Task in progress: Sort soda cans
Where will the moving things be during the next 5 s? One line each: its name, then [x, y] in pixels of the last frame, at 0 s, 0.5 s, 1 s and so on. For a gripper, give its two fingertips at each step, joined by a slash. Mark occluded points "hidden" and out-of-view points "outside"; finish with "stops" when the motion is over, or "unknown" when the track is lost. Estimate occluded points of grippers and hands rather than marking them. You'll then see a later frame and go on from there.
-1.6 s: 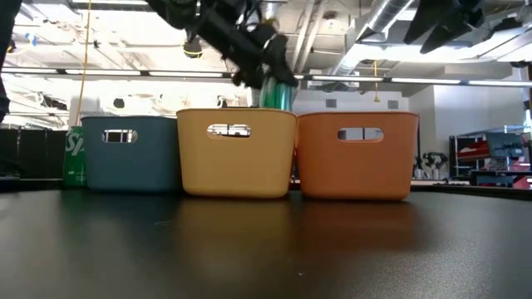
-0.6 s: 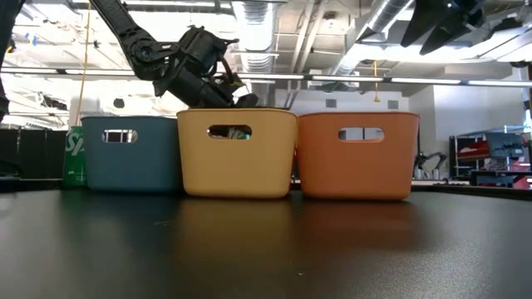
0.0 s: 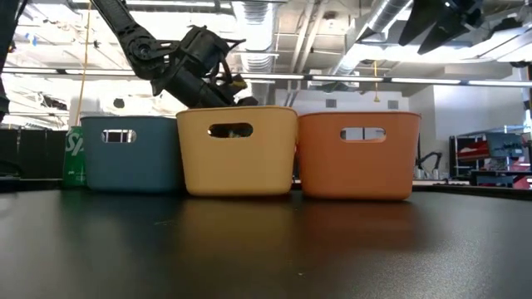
left gripper: [263, 144]/[239, 146] [265, 142]/[237, 144] [267, 123]/[238, 126] [261, 44]/[247, 51] [255, 15]/[249, 19] [269, 11]/[263, 18] [198, 8]/[191, 17] [198, 8]/[192, 16] [199, 6]/[193, 14] [236, 23]/[231, 30] [197, 24]/[193, 30]
right gripper: [400, 46]/[418, 54] [399, 44]/[416, 54] [406, 45]/[422, 58] [435, 50]/[450, 72] outside outside outside outside outside outside outside

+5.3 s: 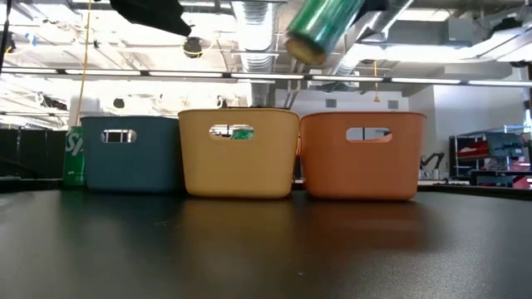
green Sprite can: [326, 20] [281, 87] [262, 145] hidden hidden hidden hidden hidden hidden hidden hidden
left gripper: [191, 30]/[187, 36] [187, 42]/[184, 49] [188, 46]/[183, 54] [186, 48]/[181, 55] [183, 52]/[178, 59] [170, 63]/[166, 70] [165, 66]/[160, 72] [165, 66]/[161, 72] [161, 68]/[157, 75] [143, 75]/[138, 81] [132, 85]/[127, 91]
right gripper: [330, 0]/[352, 23] [272, 77]/[302, 91] [254, 137]/[280, 143] [258, 141]/[283, 145] [260, 143]/[284, 147] [260, 145]/[285, 149] [265, 145]/[290, 149] [266, 142]/[294, 148] [273, 107]/[294, 113] [265, 93]/[278, 97] [271, 109]/[278, 110]

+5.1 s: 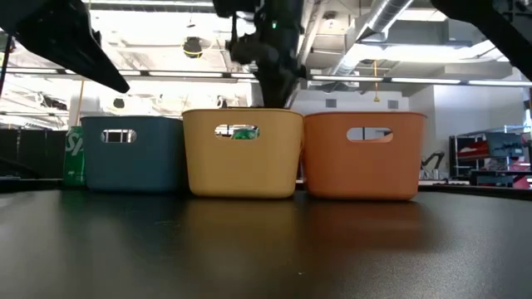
green Sprite can: [81, 157] [81, 157] [81, 157] [81, 157] [81, 157] [81, 157] [81, 157] [81, 157] [80, 157] [81, 157] [78, 111]
left gripper: [130, 87]/[125, 93] [130, 86]/[125, 91] [130, 86]/[125, 91] [133, 82]/[124, 91] [121, 82]/[126, 83] [105, 87]/[128, 81] [87, 108]/[118, 109] [76, 118]/[108, 121] [71, 137]/[111, 143] [75, 140]/[99, 142] [69, 94]/[95, 102]
right gripper: [273, 114]/[278, 115] [271, 140]/[278, 140] [270, 154]/[277, 155] [278, 139]/[284, 139] [284, 76]/[290, 78] [293, 18]/[298, 21] [311, 35]/[316, 38] [334, 88]/[339, 90] [334, 66]/[340, 68] [380, 33]/[386, 37] [417, 37]/[422, 41]

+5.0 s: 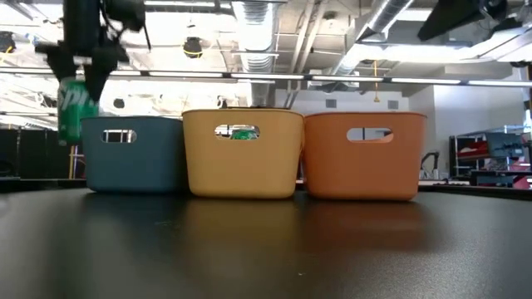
green Sprite can: [78, 111] [139, 61] [213, 64] [234, 112] [239, 143] [239, 156] stops
left gripper: [69, 94]/[95, 102] [117, 43]/[148, 43] [193, 46]/[222, 45] [219, 90]/[245, 100] [231, 125]/[249, 126] [226, 140]/[257, 140] [203, 66]/[219, 62] outside outside outside outside

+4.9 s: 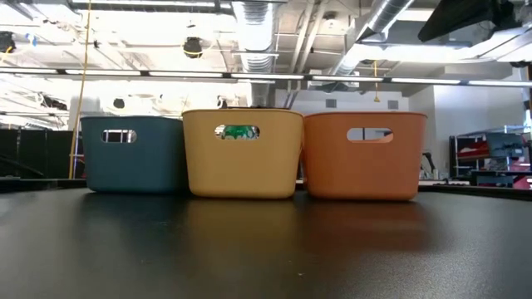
green Sprite can: hidden hidden hidden hidden hidden [145, 26] [229, 49] [264, 79] [267, 114] [270, 148] hidden
left gripper: outside outside outside outside outside outside [236, 38]/[265, 34] [243, 60]/[268, 57] [254, 97]/[272, 95] [265, 134]/[277, 134] [266, 136]/[276, 135]

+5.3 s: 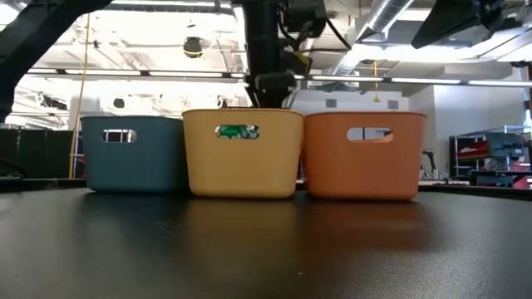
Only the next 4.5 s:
left gripper: [264, 133]/[275, 131] outside outside outside [112, 18]/[107, 23] [135, 63]/[126, 74] [172, 36]/[139, 57] [189, 28]/[143, 55] [177, 50]/[134, 74] [165, 71]/[125, 94]
right gripper: [411, 43]/[416, 48] outside outside outside outside outside outside [428, 7]/[475, 42] [416, 10]/[459, 52] [405, 14]/[442, 62]

